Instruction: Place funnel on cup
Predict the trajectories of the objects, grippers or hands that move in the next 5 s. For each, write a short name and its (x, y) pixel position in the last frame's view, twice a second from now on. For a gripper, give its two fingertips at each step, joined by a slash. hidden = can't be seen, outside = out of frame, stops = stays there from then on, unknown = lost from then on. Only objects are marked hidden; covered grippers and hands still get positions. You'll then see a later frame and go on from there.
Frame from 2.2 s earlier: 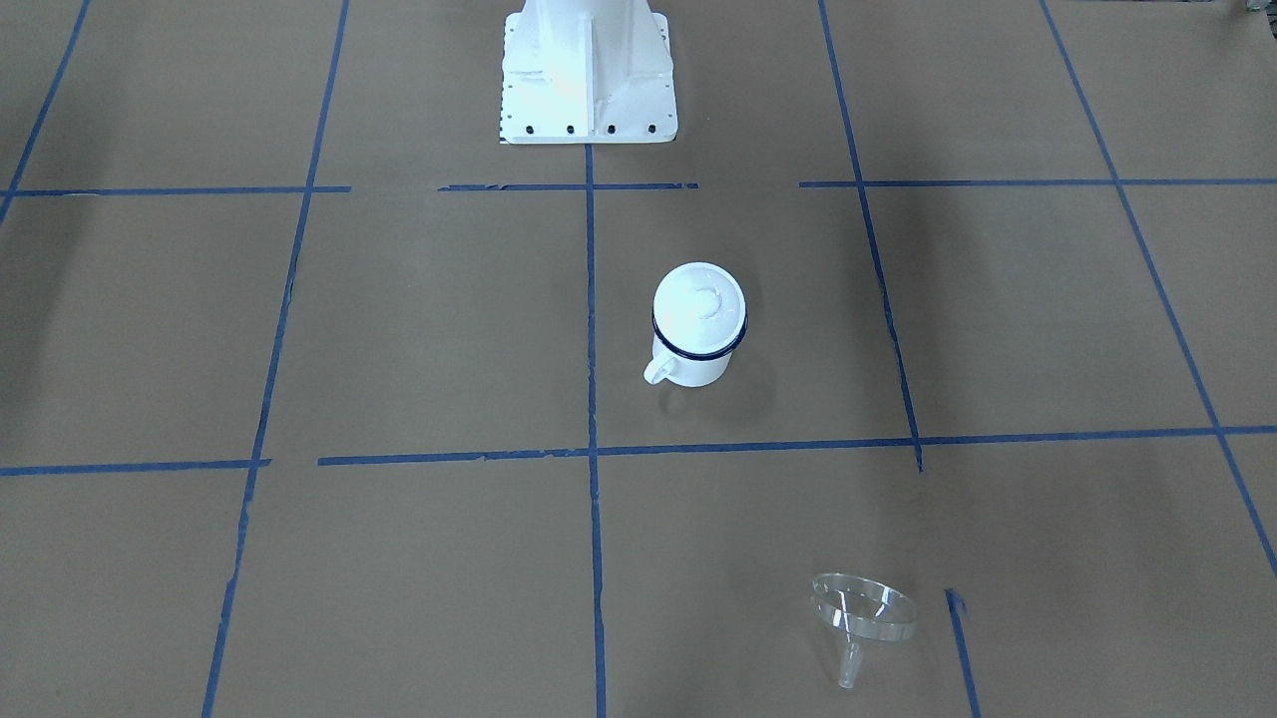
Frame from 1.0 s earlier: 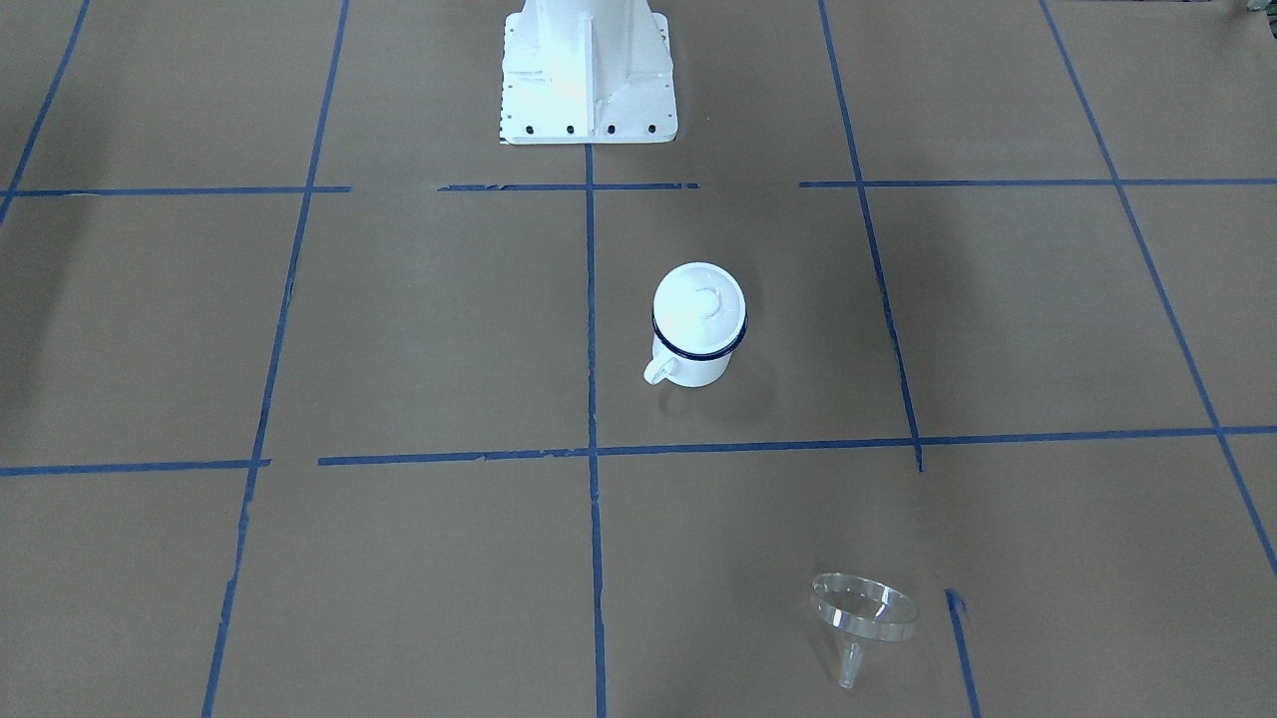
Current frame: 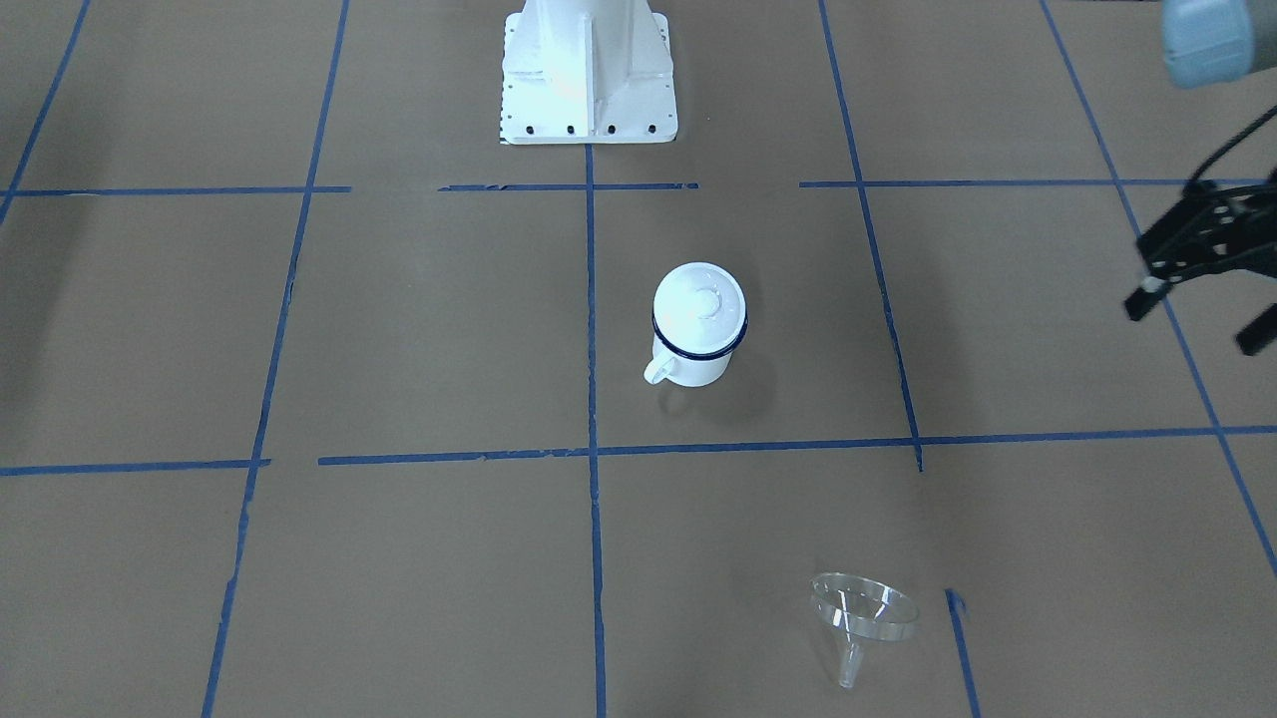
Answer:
white round lid: (700, 305) (700, 305) (700, 305) (700, 305) (700, 305) (700, 305) (700, 305) (702, 303) (734, 301) (767, 299) (788, 299)
robot's left gripper: (1251, 345)/(1144, 313) (912, 316)/(828, 314) (777, 319)/(700, 333) (749, 306)/(676, 319) (746, 309)/(681, 321) (740, 304)/(675, 315) (735, 302)/(674, 312) (718, 302)/(690, 306) (765, 276)/(735, 281) (827, 273)/(799, 278) (805, 293)/(781, 300)

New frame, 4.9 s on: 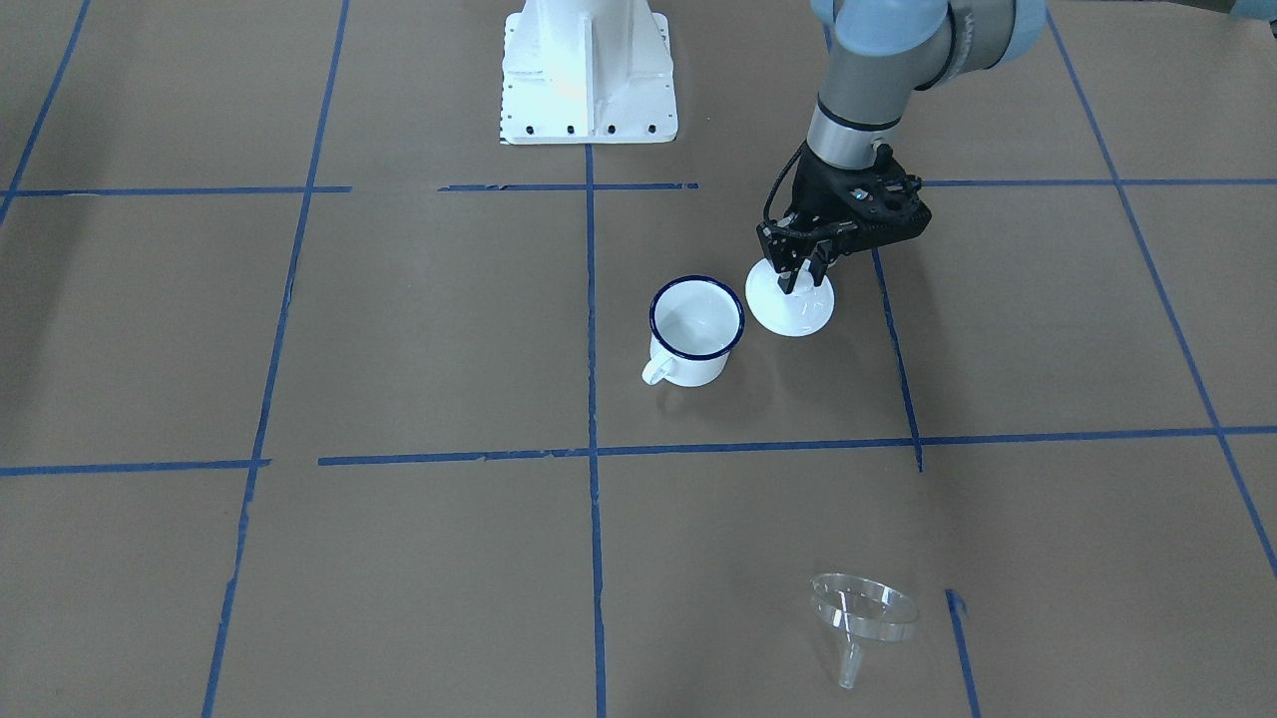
robot's left gripper: (811, 286)/(786, 292) (797, 300)/(774, 307) (795, 295)/(763, 303) (842, 293)/(772, 298) (905, 364)/(831, 379) (919, 503)/(889, 536) (889, 564)/(889, 608) (874, 579)/(876, 622) (874, 603)/(875, 631) (873, 623)/(873, 631) (873, 638)/(873, 640)

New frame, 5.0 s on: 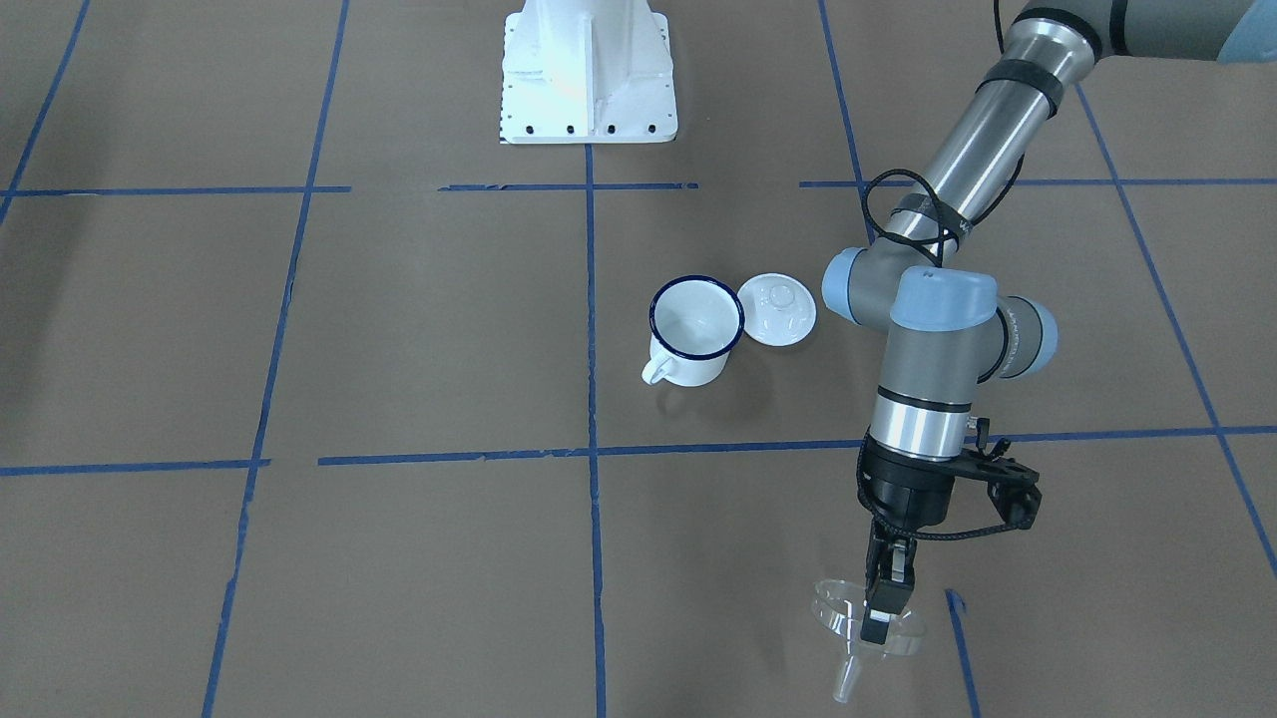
clear plastic funnel: (864, 628) (811, 501) (772, 398) (742, 310) (725, 285) (714, 290) (703, 295) (698, 300) stops
robot's left gripper: (873, 638)/(873, 640) (798, 547)/(797, 549) (760, 340)/(757, 342) (707, 281)/(703, 283) (675, 313)/(671, 314) (661, 320)/(658, 322) (655, 314)/(652, 316) (658, 315)/(655, 317) (661, 320)/(658, 321) (686, 312)/(632, 332) (802, 278)/(719, 291)

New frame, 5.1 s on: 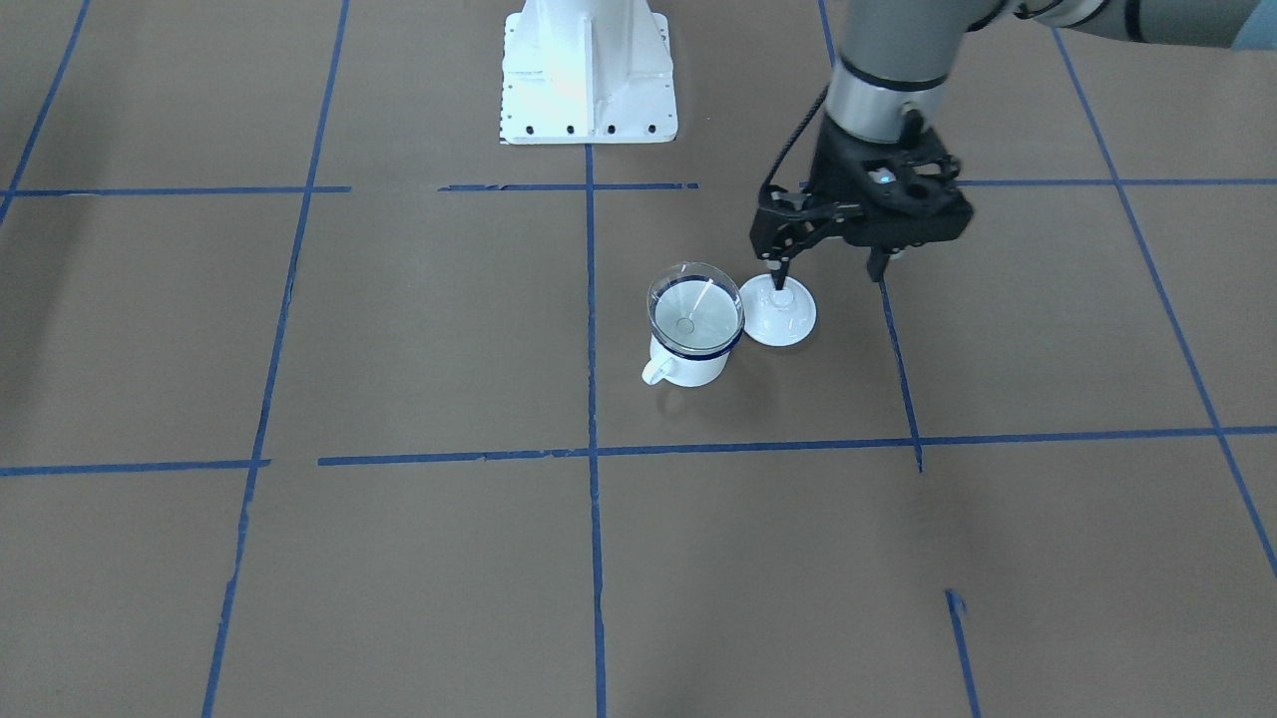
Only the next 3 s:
robot's left gripper: (865, 279)/(777, 286) (1239, 294)/(1127, 279) outside outside outside outside outside

